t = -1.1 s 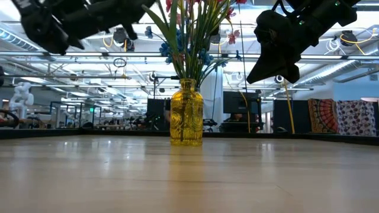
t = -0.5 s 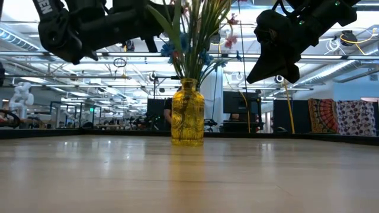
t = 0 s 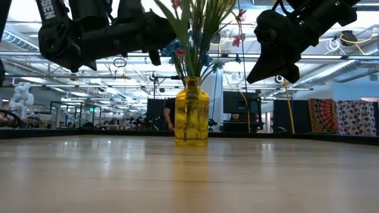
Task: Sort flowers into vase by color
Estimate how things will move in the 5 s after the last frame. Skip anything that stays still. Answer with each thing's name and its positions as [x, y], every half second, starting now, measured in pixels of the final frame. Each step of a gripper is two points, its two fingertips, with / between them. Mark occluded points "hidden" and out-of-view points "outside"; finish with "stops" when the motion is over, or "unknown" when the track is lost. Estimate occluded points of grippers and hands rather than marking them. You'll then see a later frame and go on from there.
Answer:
flower stem with broad green leaves: [183, 51] [188, 59] stops
robot's left gripper: [189, 23]/[189, 23] [193, 50]/[193, 48] [190, 41]/[188, 31] [163, 42]/[162, 35] [125, 42]/[123, 36] [111, 52]/[109, 46] [96, 31]/[90, 24] [98, 42]/[91, 34] [98, 42]/[91, 33] [101, 48]/[96, 40] [101, 48]/[96, 40]
robot's right gripper: [248, 81]/[248, 81] [248, 81]/[248, 81] [248, 81]/[248, 81] [260, 91]/[260, 91] [273, 42]/[273, 42] [293, 39]/[293, 39] [302, 42]/[302, 42] [304, 41]/[304, 41] [309, 43]/[309, 43] [304, 40]/[304, 40] [296, 54]/[296, 54]

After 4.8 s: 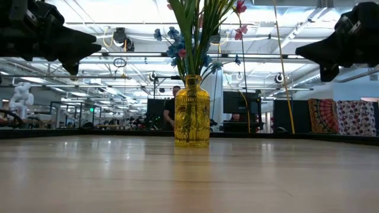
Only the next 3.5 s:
robot's left gripper: [101, 48]/[96, 40] [101, 48]/[96, 40] [97, 61]/[91, 56] stops

